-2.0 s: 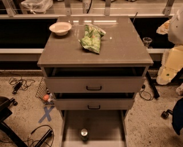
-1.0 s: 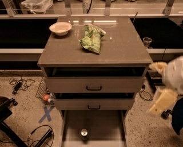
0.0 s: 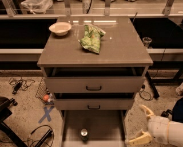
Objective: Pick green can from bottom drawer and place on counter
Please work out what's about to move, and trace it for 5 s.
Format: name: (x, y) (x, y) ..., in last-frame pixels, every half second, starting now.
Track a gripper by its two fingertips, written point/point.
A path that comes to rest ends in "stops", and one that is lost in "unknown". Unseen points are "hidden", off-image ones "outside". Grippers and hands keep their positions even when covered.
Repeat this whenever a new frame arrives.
white robot gripper with yellow fingers: (126, 142)/(140, 106) (124, 143)/(138, 107) (118, 145)/(131, 112) (109, 146)/(122, 119) (100, 146)/(111, 120) (93, 146)/(103, 121) (90, 146)/(99, 122) (89, 144)/(96, 119) (87, 143)/(92, 118) (85, 144)/(88, 119) (83, 144)/(84, 120)

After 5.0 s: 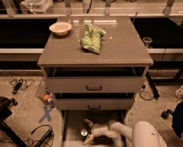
green can: (84, 135) (84, 134) (84, 133) (90, 127) (99, 116) (108, 103) (115, 91) (126, 86) (129, 82) (132, 63) (138, 39)
white robot gripper with yellow fingers: (83, 144)/(84, 120) (81, 141)/(81, 124) (79, 136)/(80, 127) (84, 129)/(87, 121) (93, 116)/(96, 109) (101, 101)/(105, 95) (108, 88)/(112, 82) (119, 81)/(124, 75) (121, 78)/(127, 71) (125, 57)/(131, 52) (130, 32)/(136, 27)

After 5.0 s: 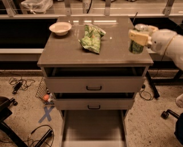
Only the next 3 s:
green can: (138, 39) (135, 31) (132, 31) (129, 35) (126, 39) stops
white robot gripper with yellow fingers: (130, 32)/(136, 27) (127, 24)/(133, 19) (124, 25)/(130, 20) (122, 29)/(127, 24) (119, 34)/(125, 29) (117, 36)/(126, 27) (114, 40)/(129, 25)

